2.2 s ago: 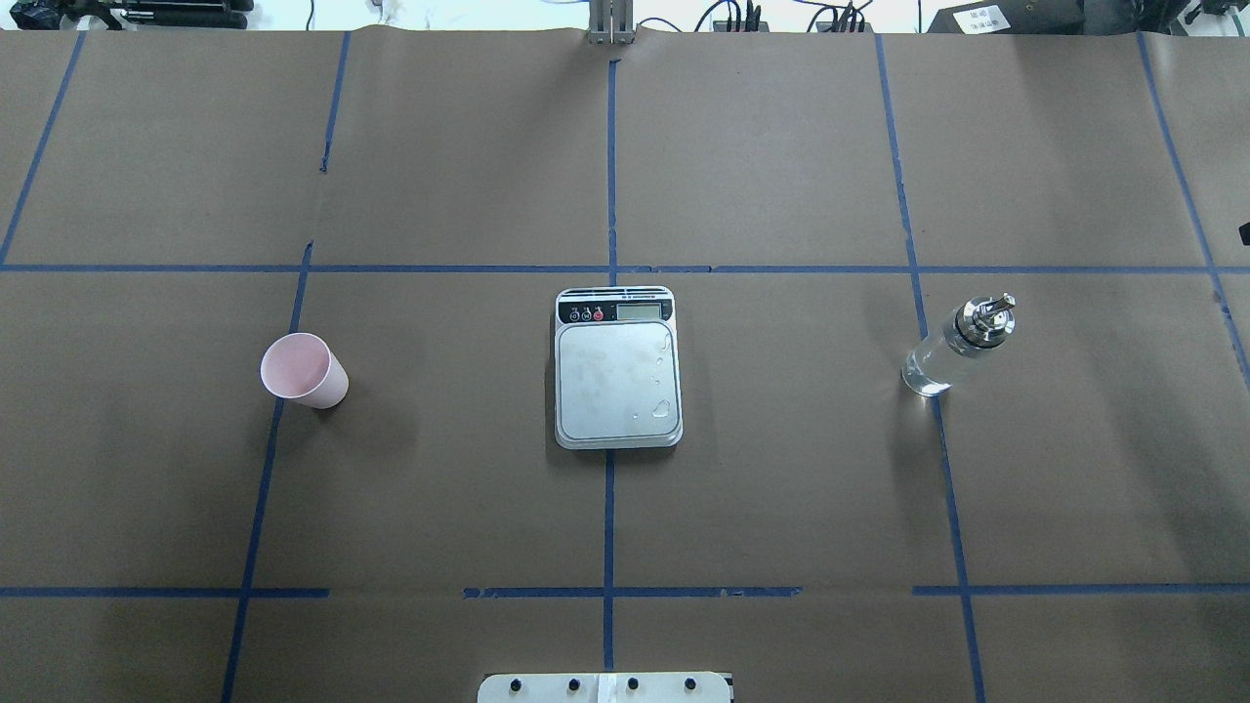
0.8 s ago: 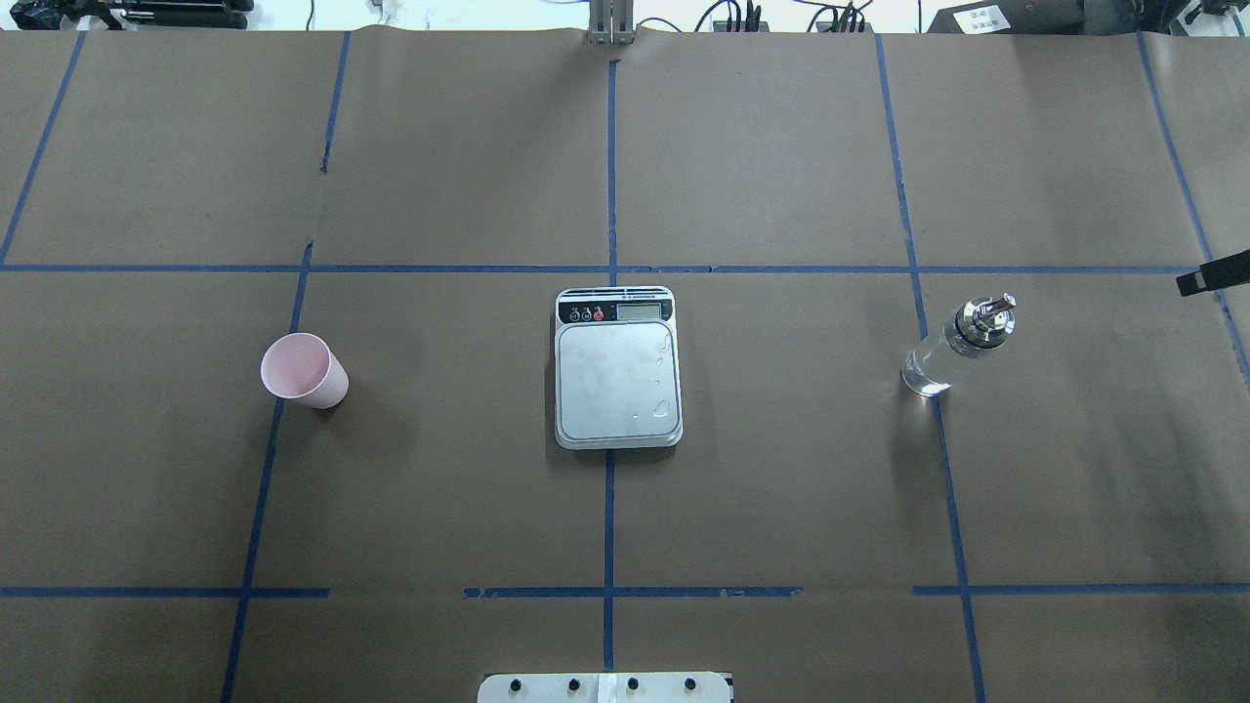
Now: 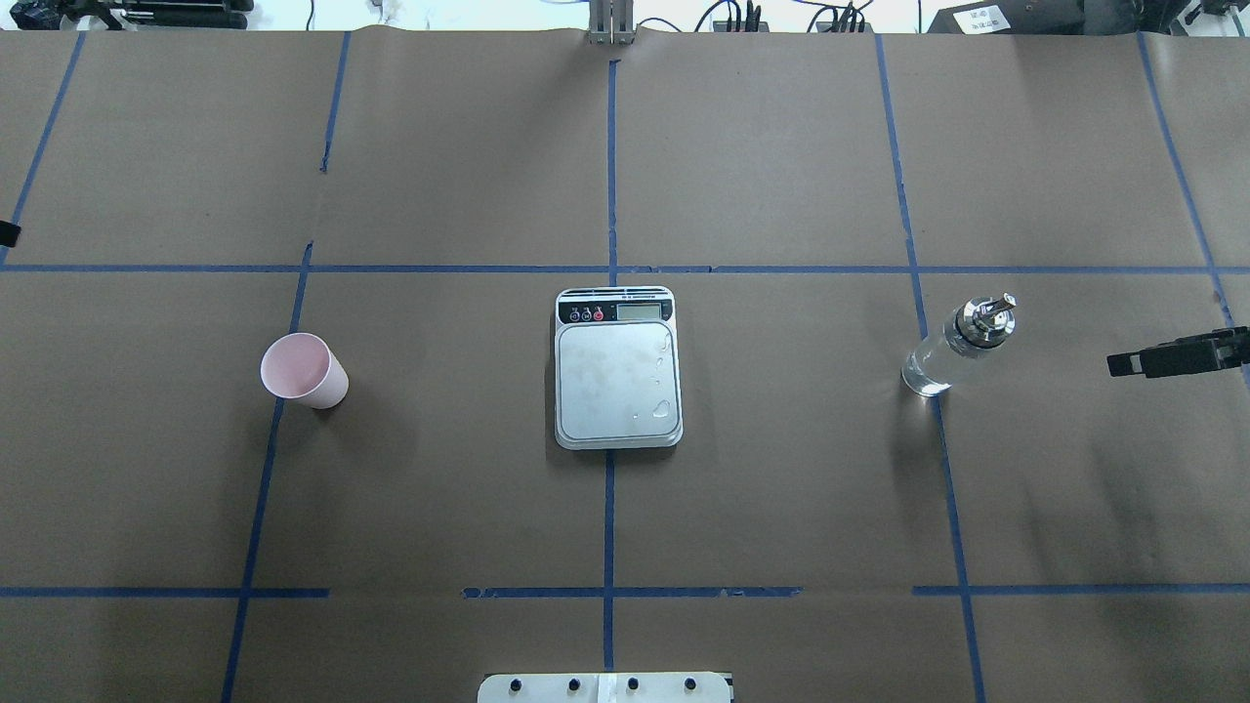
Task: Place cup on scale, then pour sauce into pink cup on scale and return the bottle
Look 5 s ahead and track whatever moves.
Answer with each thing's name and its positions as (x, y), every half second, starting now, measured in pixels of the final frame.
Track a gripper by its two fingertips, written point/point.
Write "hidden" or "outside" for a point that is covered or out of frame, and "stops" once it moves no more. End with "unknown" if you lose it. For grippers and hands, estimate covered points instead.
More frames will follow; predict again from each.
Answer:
pink cup: (305, 371) (305, 371) (305, 371) (305, 371) (307, 369) (335, 351) (472, 326) (535, 343) (598, 359) (621, 365) (620, 364)
robot's left gripper: outside/(15, 238) (145, 295)/(214, 301) (202, 331)/(268, 337) (222, 352)/(285, 359) (245, 352)/(299, 358) (291, 350)/(297, 350) (458, 326)/(460, 326) (558, 353)/(561, 352) (579, 358)/(581, 357) (577, 354)/(599, 351) (565, 343)/(610, 338)
robot's right gripper: (1110, 366)/(1158, 354) (1109, 371)/(1157, 359) (1111, 373)/(1158, 361) (1111, 373)/(1158, 361) (1112, 374)/(1159, 362) (1112, 374)/(1159, 362) (1112, 375)/(1160, 363) (1113, 374)/(1160, 362) (1112, 374)/(1160, 362) (1112, 374)/(1160, 362) (1068, 385)/(1118, 379)

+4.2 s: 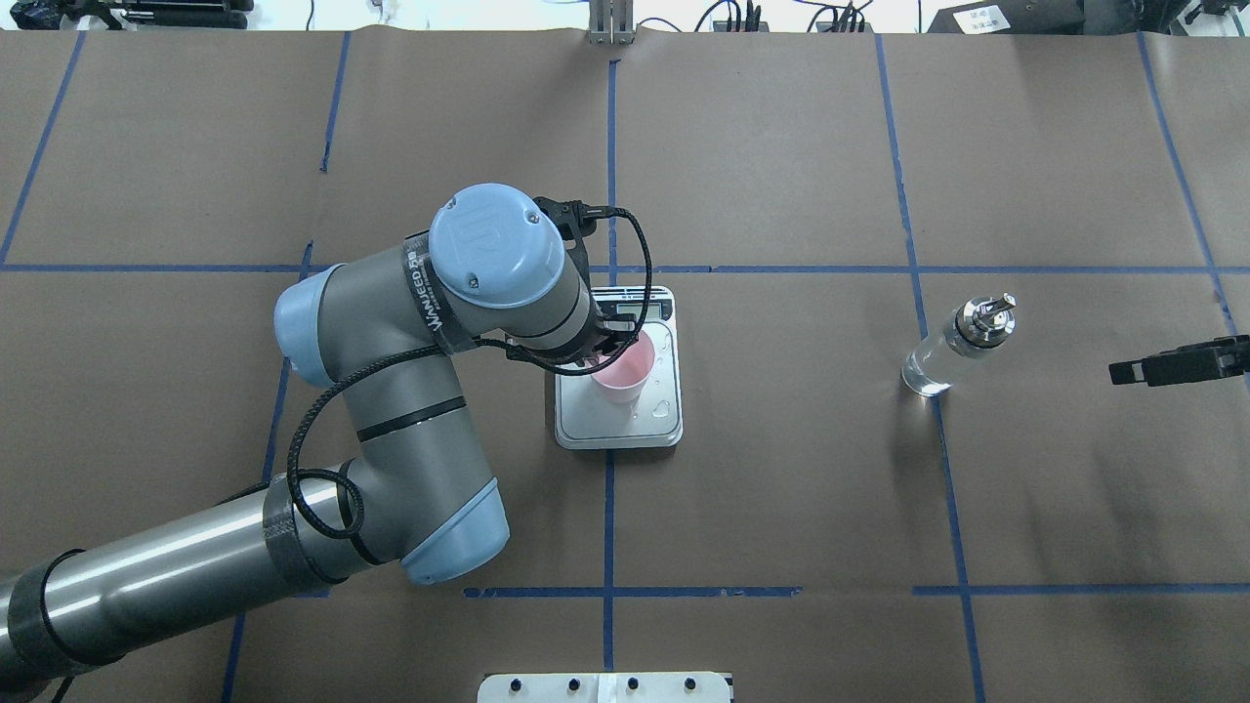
robot's left gripper: (584, 356)/(587, 355) (578, 350)/(609, 347) (544, 339)/(593, 334) (476, 302)/(524, 298) (368, 247)/(418, 252) (336, 243)/(384, 250) (330, 243)/(378, 251) (309, 239)/(358, 251) stops
robot's right gripper: (1112, 374)/(1160, 362) (1109, 374)/(1157, 363) (1014, 402)/(1066, 398) (913, 431)/(975, 422) (911, 407)/(983, 404) (926, 383)/(996, 390) (912, 374)/(982, 380) (909, 375)/(980, 378) (909, 369)/(981, 371) (903, 353)/(975, 355) (905, 348)/(975, 350)

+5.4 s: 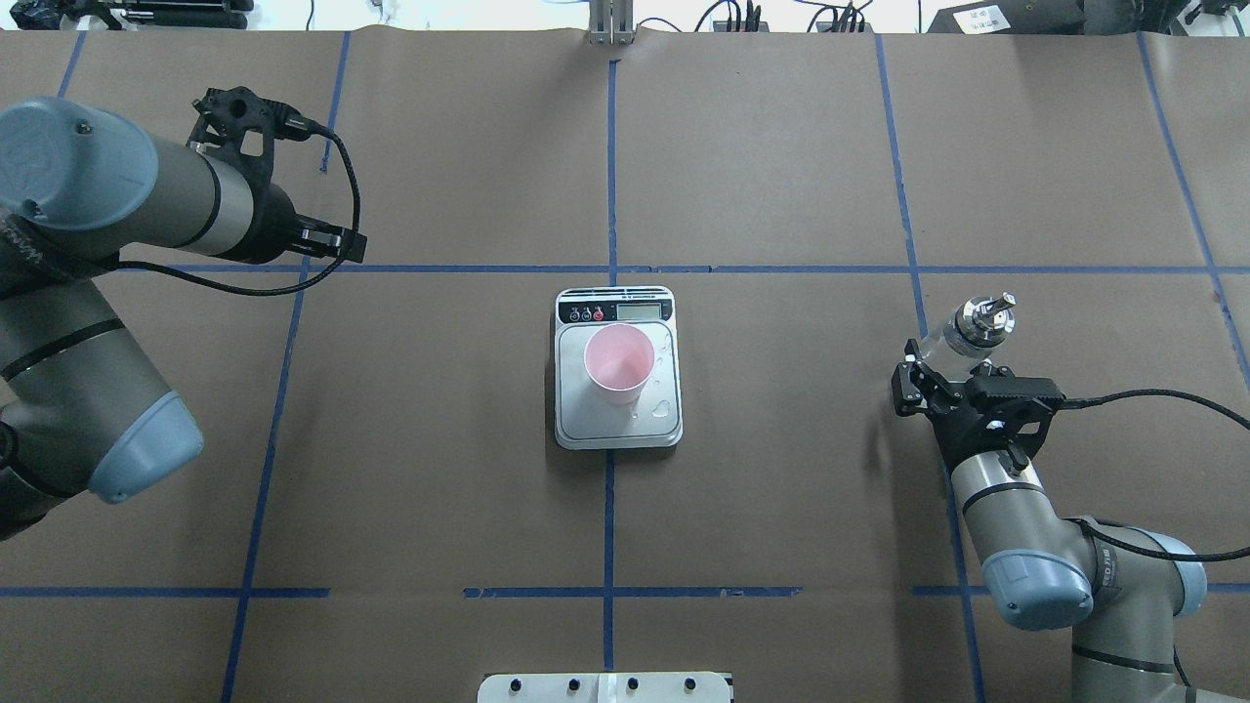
clear glass bottle with metal spout: (955, 350) (941, 327) (910, 309) (862, 299) (812, 297) (789, 289) (788, 283) (787, 290) (784, 299) (776, 308) (770, 316)
robot's right gripper: (912, 343)/(963, 345) (901, 321)/(953, 320) (879, 300)/(934, 294) (826, 304)/(881, 295) (780, 312)/(836, 299) (760, 311)/(816, 303) (749, 304)/(806, 302) (762, 313)/(818, 304) (784, 319)/(834, 299) (790, 325)/(831, 296) (786, 329)/(819, 294)

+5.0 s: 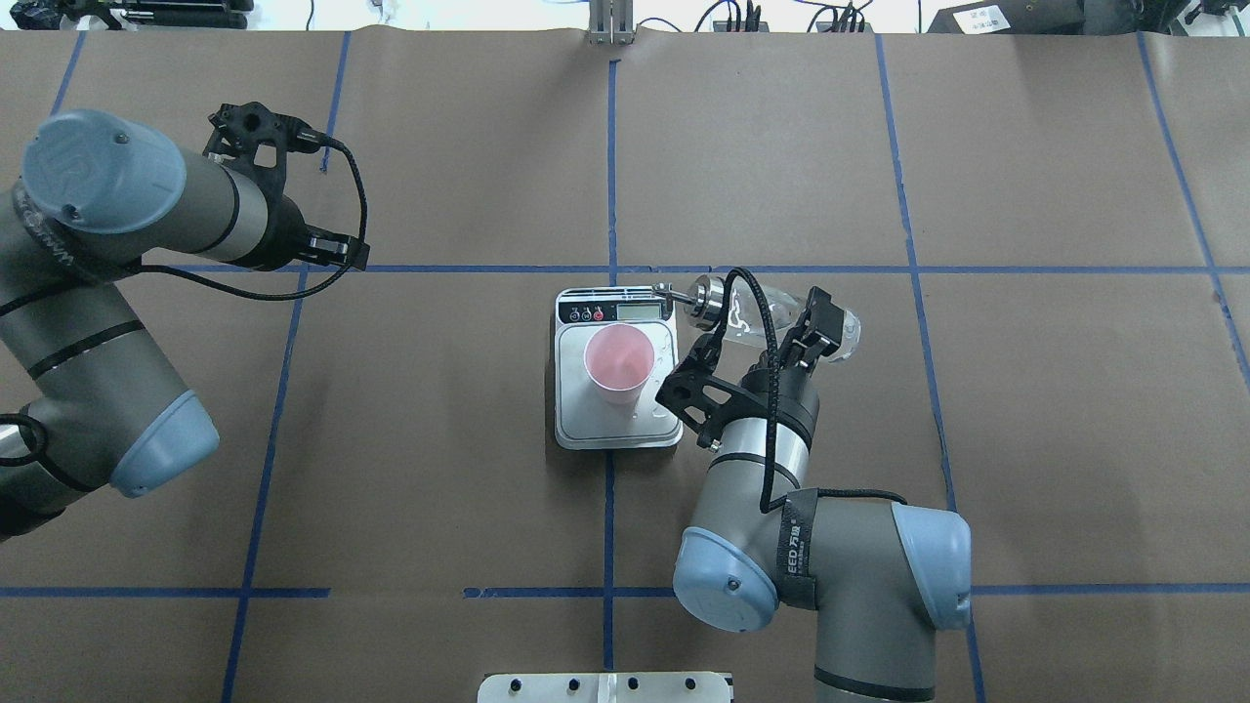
robot's right gripper: (786, 329)/(819, 294) (797, 328)/(821, 290) (800, 328)/(818, 287) (802, 326)/(814, 284) (804, 325)/(813, 282) (811, 327)/(819, 284) (808, 328)/(814, 285) (805, 325)/(804, 282) (806, 323)/(801, 280) (806, 320)/(799, 277) (807, 312)/(799, 269)

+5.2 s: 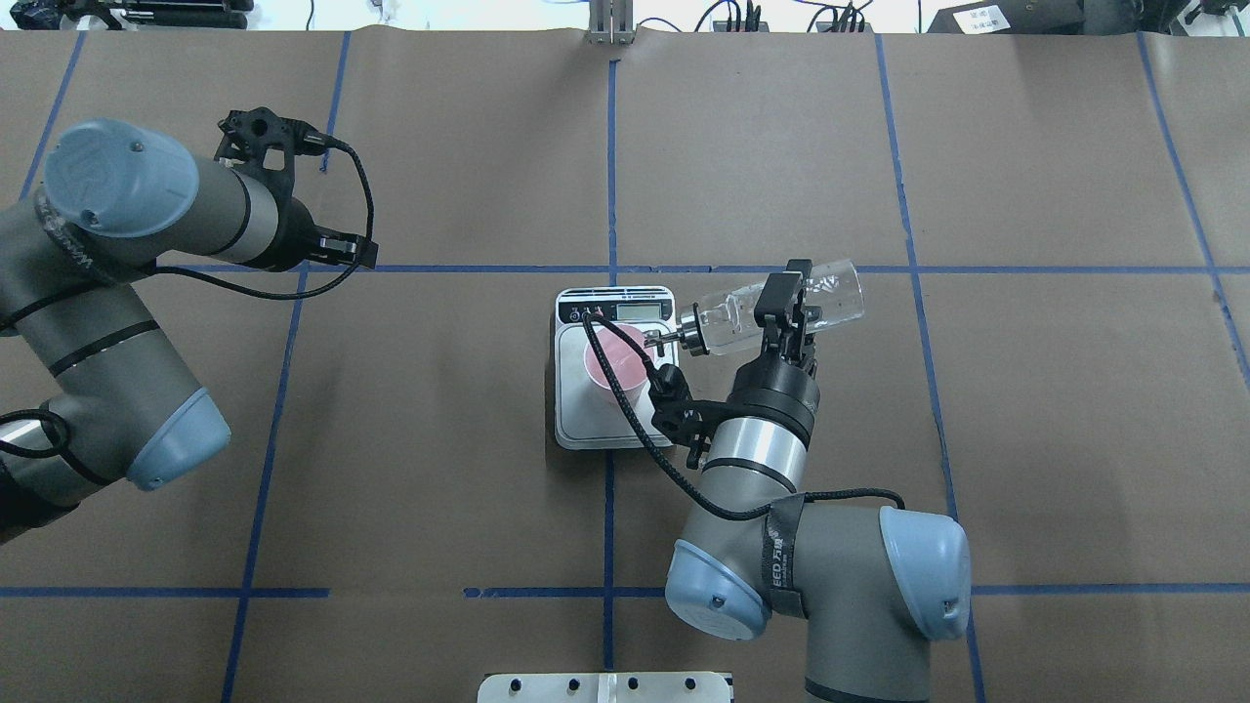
clear glass bottle with metal spout: (770, 311) (772, 304) (774, 302) (765, 306) (759, 316) (769, 331) (803, 335) (860, 325) (902, 322) (918, 329) (933, 336)
robot's right gripper: (808, 309)/(800, 264) (811, 302)/(806, 257) (809, 303)/(813, 258) (794, 316)/(814, 274) (761, 329)/(798, 293) (748, 348)/(798, 323) (779, 348)/(836, 337) (814, 332)/(872, 332) (862, 317)/(919, 317) (873, 324)/(927, 324) (887, 329)/(941, 330)

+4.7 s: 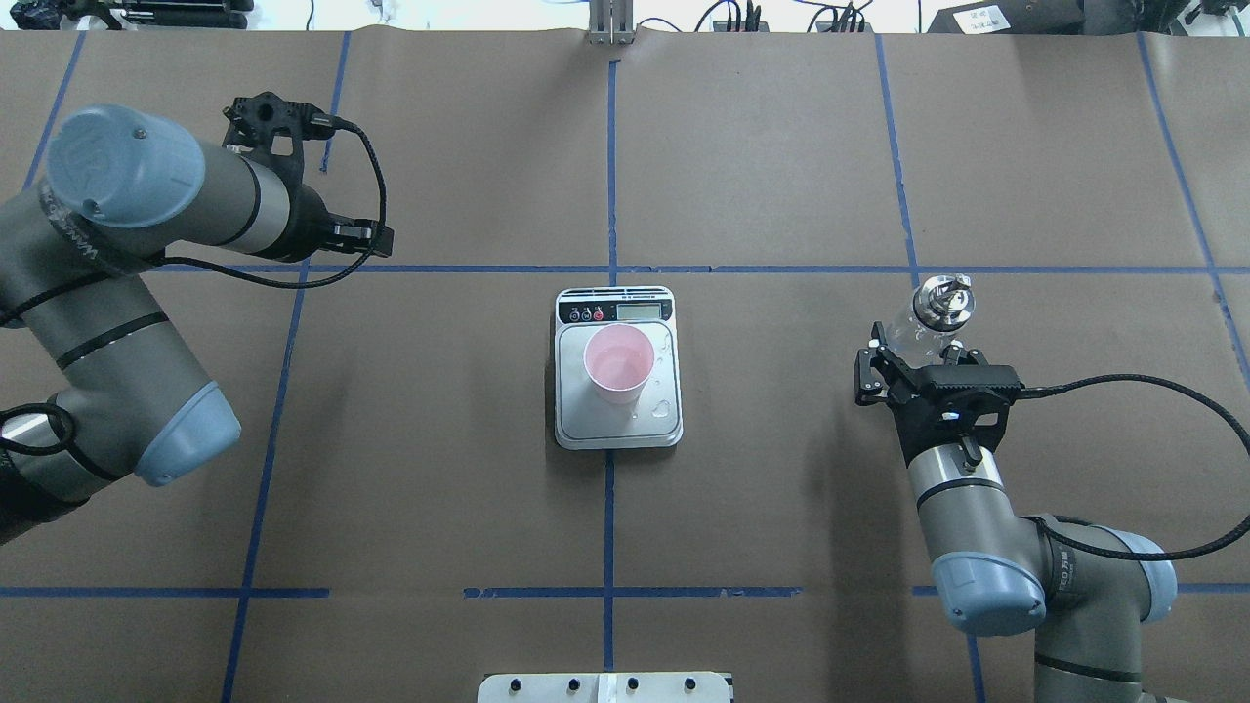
clear glass bottle with metal spout: (924, 332) (941, 341) (950, 346) (953, 349) (954, 352) (947, 357) (940, 361) stops
robot's left gripper: (330, 241)/(384, 247) (331, 241)/(385, 247) (331, 240)/(385, 247) (331, 240)/(385, 247) (331, 239)/(385, 246) (331, 239)/(385, 245) (331, 239)/(385, 245) (331, 239)/(385, 245) (331, 240)/(385, 245) (334, 243)/(389, 246) (388, 305)/(443, 302)
robot's right gripper: (880, 326)/(934, 327) (896, 334)/(948, 336) (902, 342)/(952, 343) (907, 344)/(957, 345) (907, 346)/(957, 347) (901, 350)/(951, 351) (893, 360)/(952, 360) (887, 372)/(958, 371) (897, 402)/(969, 398) (923, 448)/(994, 438) (998, 465)/(1065, 452)

